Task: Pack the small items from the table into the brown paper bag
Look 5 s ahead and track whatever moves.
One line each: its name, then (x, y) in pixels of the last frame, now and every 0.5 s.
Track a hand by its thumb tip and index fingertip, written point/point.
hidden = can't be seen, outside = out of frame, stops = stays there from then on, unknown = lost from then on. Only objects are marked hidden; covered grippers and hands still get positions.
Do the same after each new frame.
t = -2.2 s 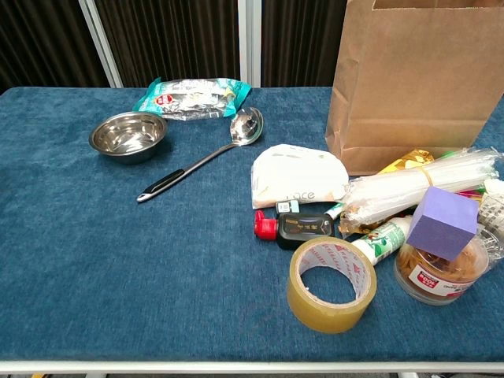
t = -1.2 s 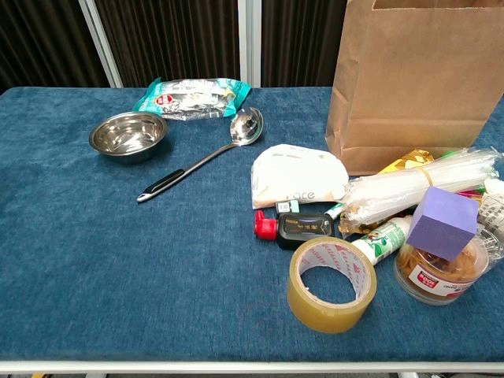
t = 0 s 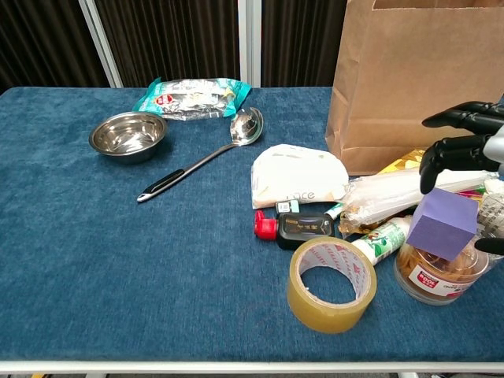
purple foam cube: (443, 223) (439, 220) (444, 216) (458, 158) (496, 2) hidden hidden hidden hidden hidden hidden
right five-fingered robot hand: (476, 245)/(424, 192) (460, 249)/(412, 200) (458, 240)/(420, 199) (461, 222)/(426, 178) outside outside outside outside outside (502, 146)/(465, 64) (471, 185)/(417, 112)

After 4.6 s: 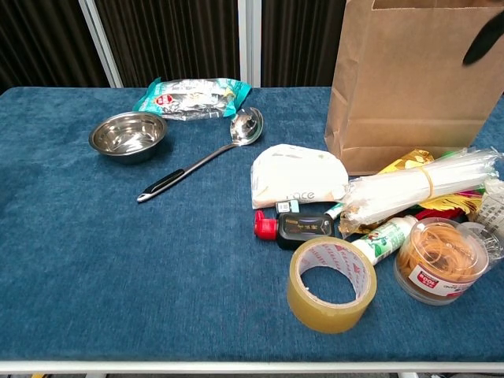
bundle of clear wrapped straws: (417, 187) (417, 187) (417, 187) (417, 189) (414, 172) (355, 87) (272, 2) hidden hidden (432, 2) (400, 2)
right five-fingered robot hand: (502, 146)/(465, 64) (462, 195)/(405, 124) (439, 208)/(389, 148) (422, 213)/(389, 167) (414, 191)/(400, 155) (409, 165)/(395, 124) outside outside outside outside outside

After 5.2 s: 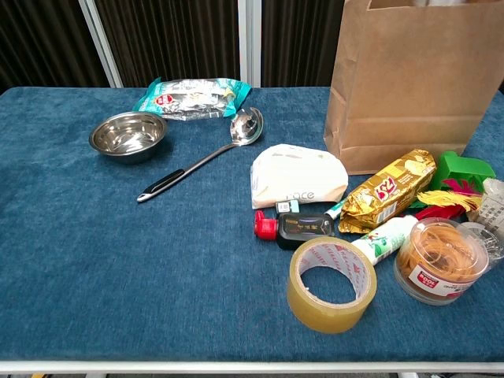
bundle of clear wrapped straws: (439, 2) (484, 3) hidden (484, 3) stops
clear jar of rubber bands: (441, 262) (441, 262) (441, 262) (441, 262) (441, 262) (441, 262) (441, 262) (442, 264) (440, 254) (421, 143) hidden
right five-fingered robot hand: outside outside (426, 146)/(371, 54) (502, 224)/(451, 144) (493, 265)/(441, 191) (489, 272)/(439, 201) (478, 279)/(428, 209) (472, 289)/(414, 223) (466, 280)/(411, 216) (454, 178)/(391, 94) outside

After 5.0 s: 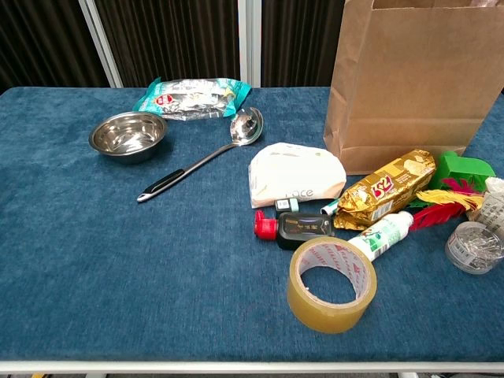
right five-fingered robot hand: outside outside outside outside outside outside (449, 186)/(352, 102) (451, 242)/(336, 175) (423, 277)/(301, 218) (396, 290)/(276, 239) (384, 303)/(271, 260)

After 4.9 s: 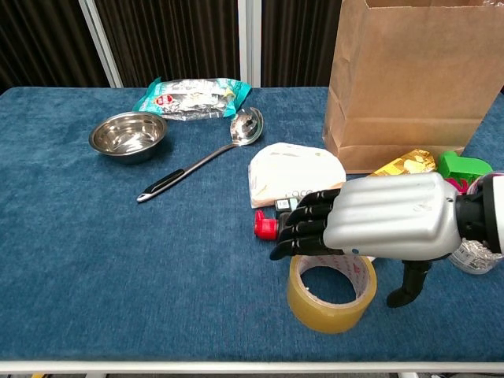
roll of packing tape: (332, 285) (332, 285) (308, 256) (251, 2) hidden hidden (446, 2) hidden hidden hidden hidden
right five-fingered robot hand: (387, 302)/(271, 258) (372, 305)/(270, 269) (348, 278)/(259, 240) outside outside outside outside outside outside (502, 158)/(455, 71) outside

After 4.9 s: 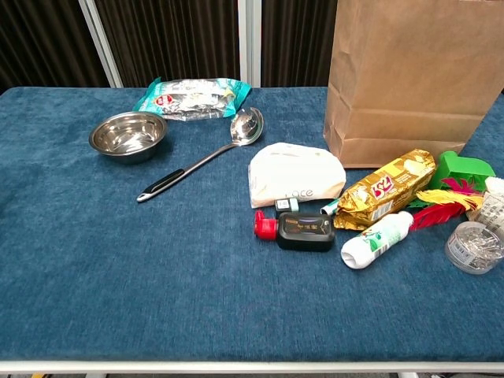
small newsprint-wrapped bouquet: (493, 209) (493, 209) (493, 209) (493, 209) (498, 206) (492, 118) hidden hidden hidden (472, 2) hidden

